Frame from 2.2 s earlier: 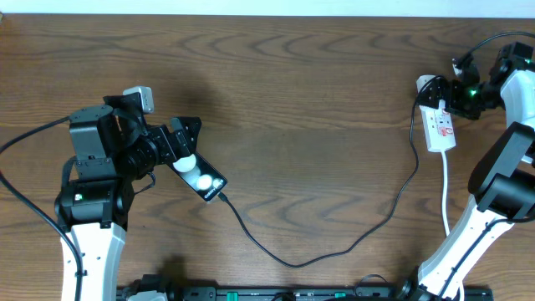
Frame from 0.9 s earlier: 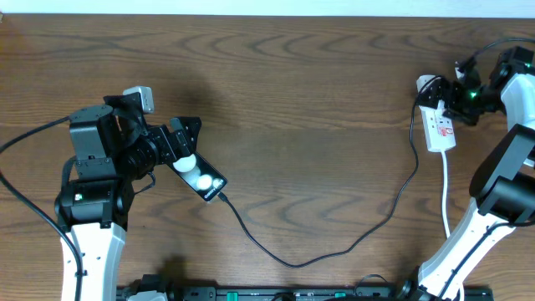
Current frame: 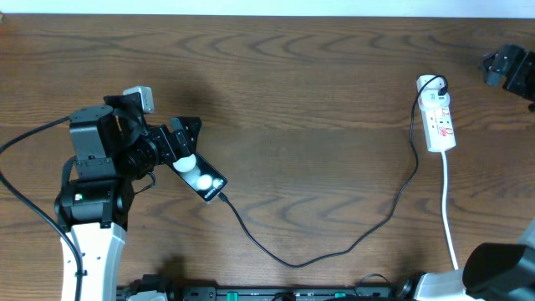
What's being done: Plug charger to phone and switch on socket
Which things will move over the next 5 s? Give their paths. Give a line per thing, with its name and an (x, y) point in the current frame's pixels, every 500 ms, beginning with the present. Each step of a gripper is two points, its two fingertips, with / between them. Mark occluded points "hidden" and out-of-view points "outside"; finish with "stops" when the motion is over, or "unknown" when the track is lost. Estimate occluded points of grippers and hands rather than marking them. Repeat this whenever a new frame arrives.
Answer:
robot's left gripper: (168, 127)/(200, 121) (168, 127)/(200, 121) (168, 129)/(200, 123) (167, 139)/(204, 137) (158, 138)/(199, 140) (141, 142)/(183, 143) (133, 158)/(173, 156) (140, 171)/(179, 167) (141, 172)/(181, 171) stops

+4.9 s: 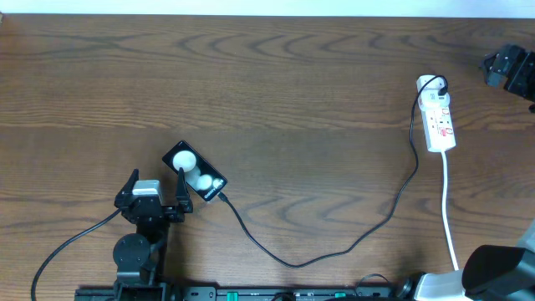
robot's right gripper: (485, 61)/(529, 78) (485, 61)/(529, 78) (484, 63)/(528, 80) (421, 50)/(472, 46) (382, 129)/(431, 120) (377, 166)/(421, 162) (384, 173)/(430, 171) (383, 173)/(429, 169) (389, 171)/(436, 170) (393, 171)/(441, 171) (396, 170)/(444, 172)

